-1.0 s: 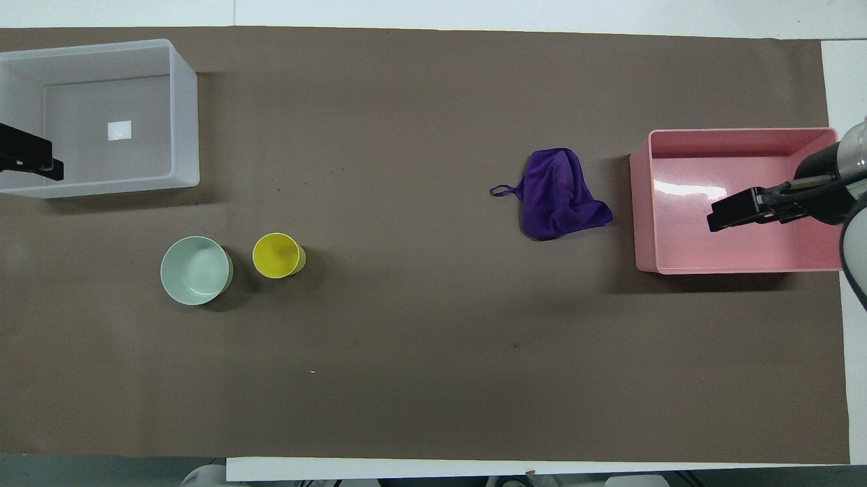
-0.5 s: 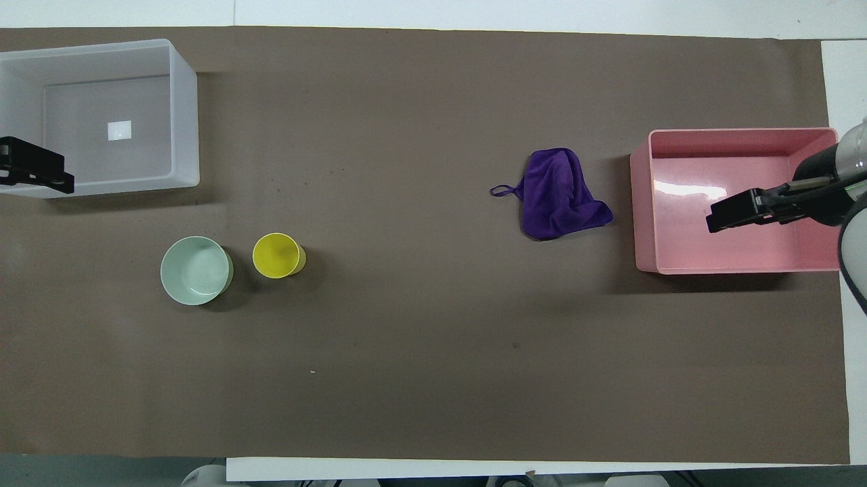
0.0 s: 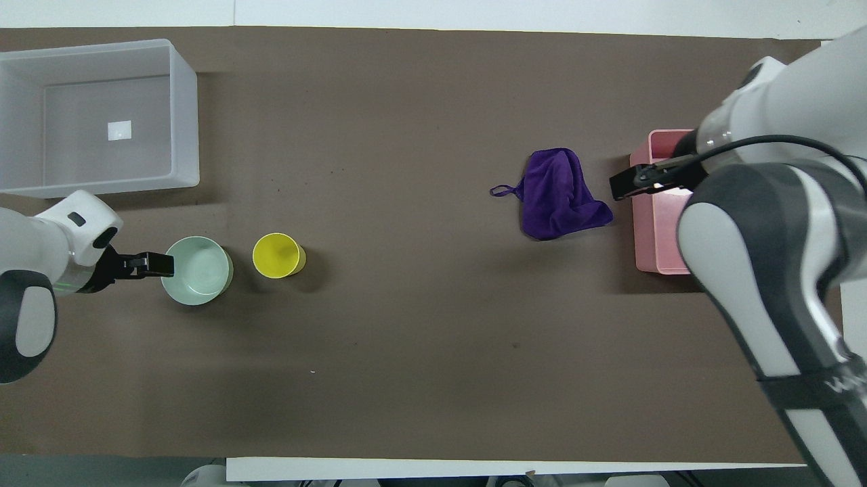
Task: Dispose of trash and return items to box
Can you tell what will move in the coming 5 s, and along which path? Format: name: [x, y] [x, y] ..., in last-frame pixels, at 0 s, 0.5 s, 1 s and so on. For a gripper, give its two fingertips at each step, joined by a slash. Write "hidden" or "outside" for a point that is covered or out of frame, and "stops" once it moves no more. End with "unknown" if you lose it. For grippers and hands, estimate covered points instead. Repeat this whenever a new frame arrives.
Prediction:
pale green bowl: [195, 271] [196, 272] [189, 273] [128, 192] [105, 118] [128, 123] stops
purple cloth: [558, 196] [558, 196] [558, 196] [565, 194] [612, 191] [699, 195] [739, 207] [706, 212] stops
robot's left gripper: [165, 268]/[110, 275] [188, 292]/[160, 297] [174, 286]/[171, 286] [63, 202]/[61, 202] [65, 106]/[63, 107] [101, 142]/[100, 142] [79, 97]/[39, 116] [233, 198]/[176, 212] [288, 262]/[236, 273] [278, 262]/[240, 271] [262, 253]/[260, 253]
robot's right gripper: [677, 183]/[619, 193] [600, 175]/[552, 183] [577, 191]/[545, 196] [563, 193]/[559, 194] [605, 191]/[600, 192] [734, 189]/[729, 189] [750, 205]/[745, 205] [720, 212]/[710, 212] [749, 199]/[698, 204] [781, 201]/[721, 208] [807, 221]/[741, 229]

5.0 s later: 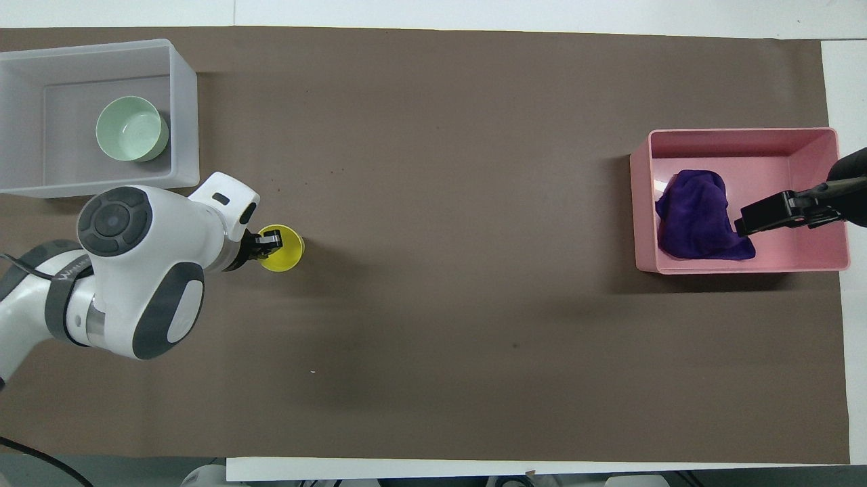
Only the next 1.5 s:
yellow cup: [279, 248] [172, 167] [92, 120] [111, 118]
robot's left gripper: [261, 252]/[260, 252] [106, 167]/[104, 168] [66, 127]/[65, 128] [103, 141]/[101, 142]
robot's right gripper: [806, 221]/[741, 229] [798, 218]/[729, 225] [792, 218]/[724, 225] [776, 218]/[708, 227]

